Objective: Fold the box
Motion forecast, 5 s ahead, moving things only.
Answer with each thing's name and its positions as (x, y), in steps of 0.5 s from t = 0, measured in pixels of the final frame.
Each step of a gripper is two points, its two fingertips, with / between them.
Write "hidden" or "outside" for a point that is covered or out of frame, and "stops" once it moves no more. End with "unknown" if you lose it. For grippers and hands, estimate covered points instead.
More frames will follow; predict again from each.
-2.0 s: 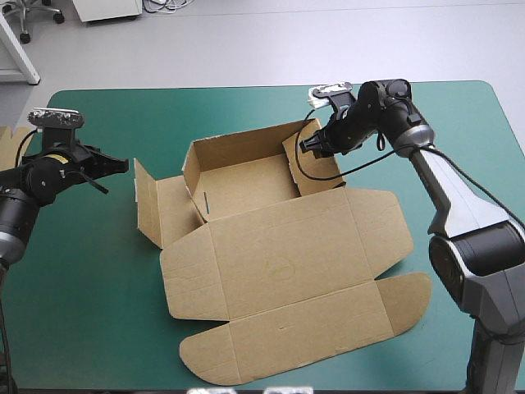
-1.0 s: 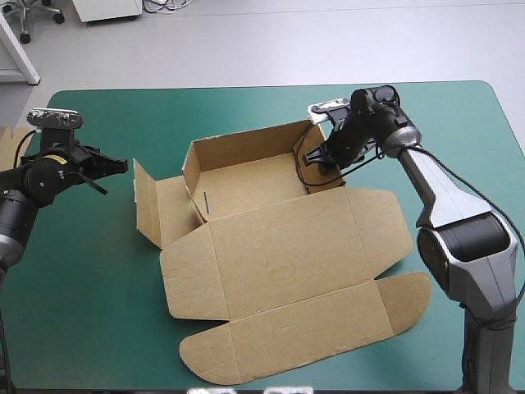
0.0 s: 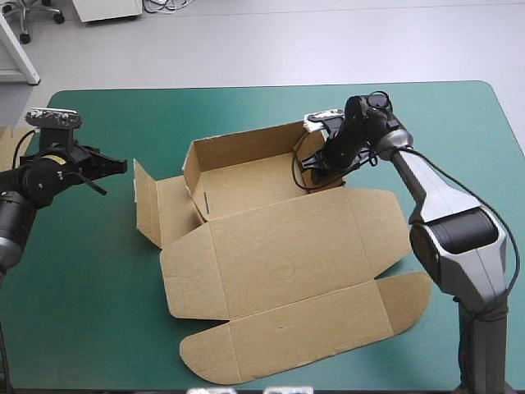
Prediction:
brown cardboard box: (277, 250) (275, 250) (289, 210) (303, 176) (303, 174) (303, 171) (309, 168) (311, 170) (311, 171) (314, 171) (318, 172)
left gripper: (102, 167)/(98, 163) (102, 167)/(98, 163) (98, 159)/(95, 154) (90, 152)/(87, 146) (71, 145)/(69, 139) (76, 134)/(73, 127) (94, 130)/(92, 124) (120, 139)/(117, 134) (147, 142)/(145, 137) (165, 143)/(162, 138) (175, 140)/(172, 135)
right gripper: (317, 176)/(334, 169) (323, 173)/(330, 171) (350, 134)/(358, 132) (375, 99)/(384, 97) (387, 93)/(397, 90) (393, 91)/(404, 87) (399, 88)/(410, 85) stops

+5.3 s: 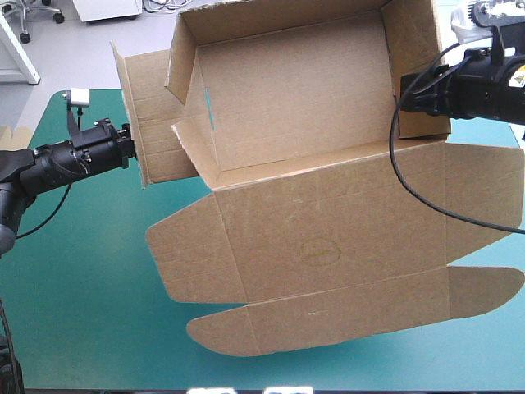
brown cardboard box: (320, 172) (322, 174) (325, 173) (325, 172) (326, 171) (341, 175) (348, 173) (340, 173) (338, 173) (319, 176) (300, 180)
left gripper: (180, 137)/(177, 132) (188, 138)/(186, 132) (185, 125)/(182, 118) (198, 121)/(193, 113) (212, 118)/(204, 108) (240, 114)/(222, 103) (254, 114)/(222, 108) (249, 93)/(214, 95) (237, 87)/(212, 90) (221, 90)/(203, 92) (205, 92)/(194, 93)
right gripper: (403, 88)/(413, 85) (401, 90)/(412, 87) (399, 90)/(410, 87) (399, 90)/(410, 87) (400, 90)/(410, 87) (405, 91)/(415, 88) (410, 90)/(421, 87) (408, 90)/(418, 87) (405, 91)/(415, 88) (390, 98)/(400, 95) (376, 105)/(384, 102)

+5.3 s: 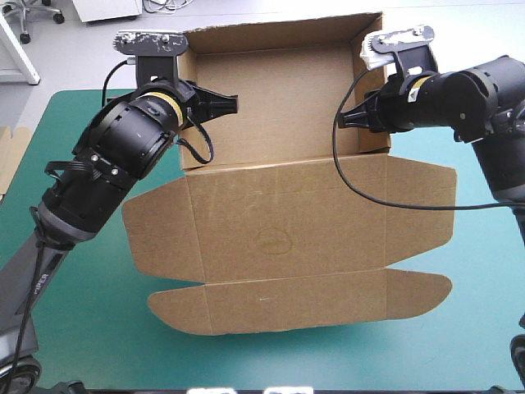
brown cardboard box: (287, 182) (290, 196) (276, 211) (276, 222) (275, 234) (275, 246) (278, 248) stops
left gripper: (194, 94)/(188, 94) (201, 105)/(195, 105) (195, 118)/(189, 118) (201, 132)/(195, 132) (207, 146)/(201, 146) (212, 159)/(207, 159) (215, 166)/(210, 166) (216, 166)/(210, 166) (216, 166)/(208, 166) (226, 169)/(198, 163) (227, 167)/(198, 161)
right gripper: (366, 109)/(373, 108) (357, 113)/(364, 111) (339, 123)/(346, 121) (336, 136)/(342, 135) (333, 149)/(339, 148) (330, 162)/(336, 161) (330, 164)/(336, 163) (330, 164)/(336, 163) (328, 166)/(336, 164) (320, 173)/(346, 166) (321, 170)/(349, 164)

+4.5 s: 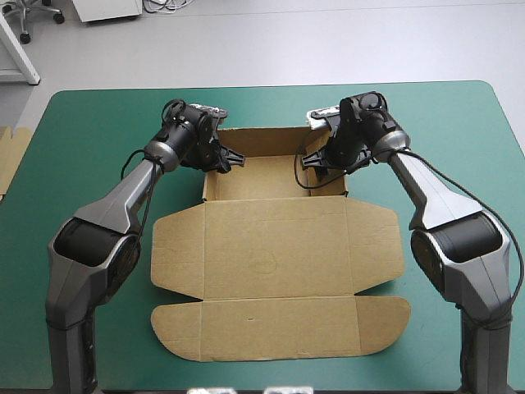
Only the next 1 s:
left gripper: (226, 169)/(198, 163) (227, 167)/(198, 162) (231, 154)/(203, 149)

